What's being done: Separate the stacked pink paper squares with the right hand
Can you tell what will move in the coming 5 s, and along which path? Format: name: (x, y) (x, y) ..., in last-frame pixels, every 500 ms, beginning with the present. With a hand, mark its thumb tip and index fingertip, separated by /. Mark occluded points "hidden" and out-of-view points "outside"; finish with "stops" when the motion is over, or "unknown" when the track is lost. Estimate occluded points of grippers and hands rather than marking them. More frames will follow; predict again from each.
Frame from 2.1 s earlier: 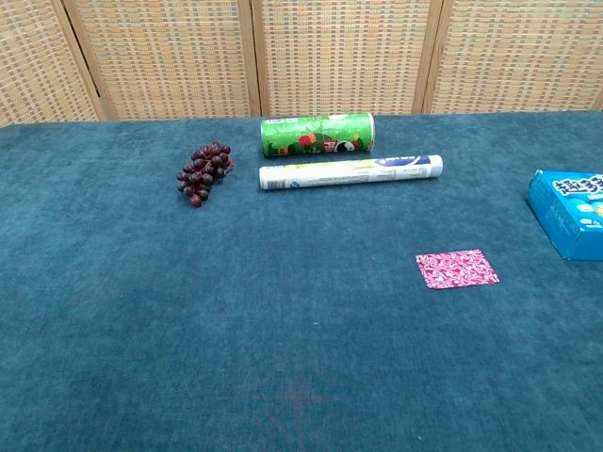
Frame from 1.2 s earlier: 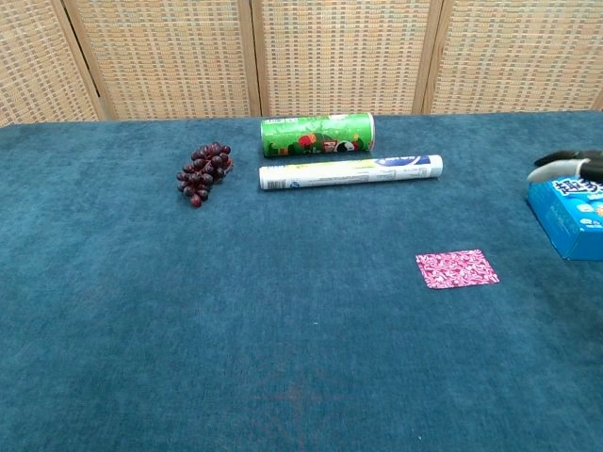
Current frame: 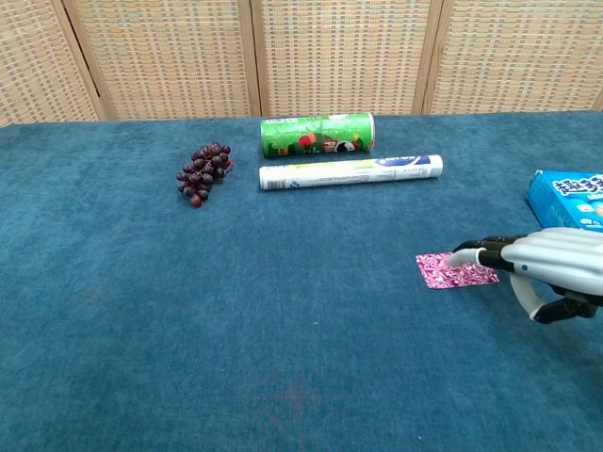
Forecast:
pink patterned paper square: (458, 268) (463, 281) (474, 333) (484, 347) stops
pink patterned paper square: (457, 269) (461, 280) (464, 282) (464, 282) (464, 282) (467, 282) (487, 286) (524, 292) (558, 296) stops
right robot hand: (514, 275)/(449, 264) (523, 301)/(453, 291) (560, 356)/(469, 346) (555, 300)/(462, 289) (496, 271)/(427, 265) (507, 288)/(436, 279) (538, 303)/(463, 292) (578, 311)/(499, 296) (601, 310)/(528, 278) (576, 279)/(497, 192) (487, 260)/(441, 201)

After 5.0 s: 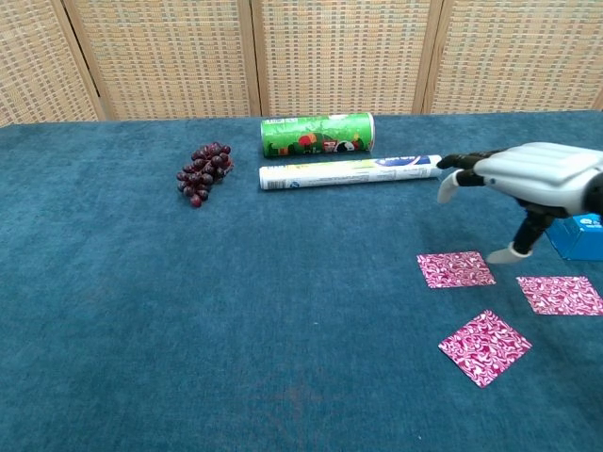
pink patterned paper square: (456, 269) (456, 269) (456, 269) (456, 269) (456, 269) (453, 267) (453, 268) (449, 278) (454, 306) (471, 337) (480, 344)
right robot hand: (487, 260)/(441, 201) (455, 275)/(421, 231) (464, 287)/(429, 242) (464, 291)/(430, 250) (463, 290)/(430, 251) (461, 286)/(430, 252) (461, 285)/(430, 252) (461, 296)/(424, 261) (471, 326)/(424, 287) (491, 357)/(436, 317) (501, 362)/(444, 325)

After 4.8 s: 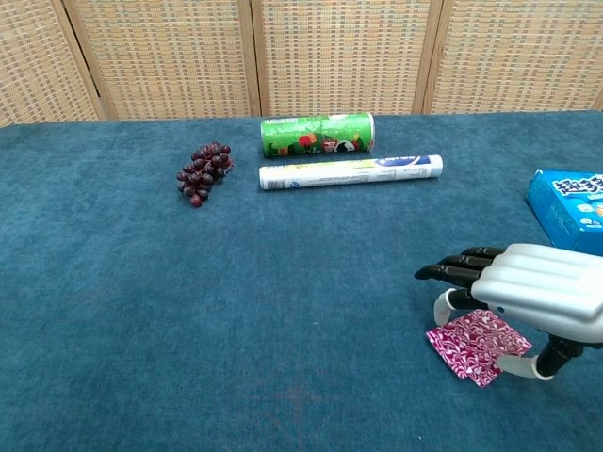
pink patterned paper square: (484, 347) (484, 348) (489, 350) (505, 361) stops
pink patterned paper square: (476, 343) (486, 345) (497, 346) (506, 358) (514, 354) (507, 360) stops
right robot hand: (497, 362)/(441, 324) (508, 362)/(450, 327) (522, 365)/(463, 330) (535, 378)/(475, 339) (541, 377)/(481, 338) (546, 381)/(474, 335) (538, 337)/(473, 286) (561, 300)/(513, 255) (578, 305)/(532, 263) (587, 314)/(539, 272) (586, 320)/(538, 277)

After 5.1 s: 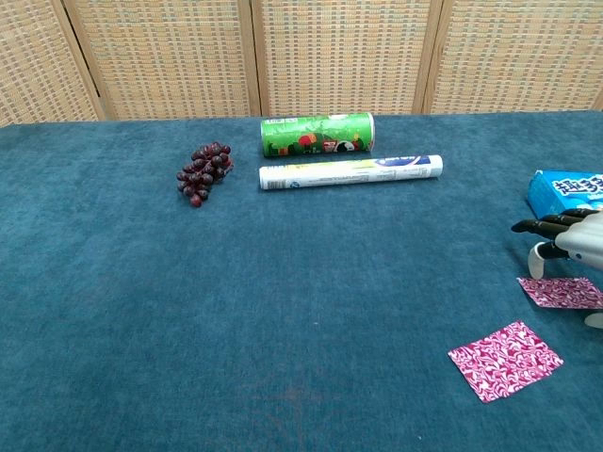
pink patterned paper square: (562, 293) (562, 294) (559, 293) (559, 293) (558, 293) (556, 293) (549, 296) (535, 319) (524, 338) (519, 345) (513, 350)
right robot hand: (585, 321)/(537, 278) (584, 320)/(537, 277) (580, 316)/(534, 274) (579, 316)/(530, 273) (576, 317)/(528, 274) (573, 316)/(527, 275) (567, 315)/(526, 274) (553, 331)/(524, 297) (541, 351)/(508, 317) (539, 360)/(498, 321) (540, 369)/(473, 312)

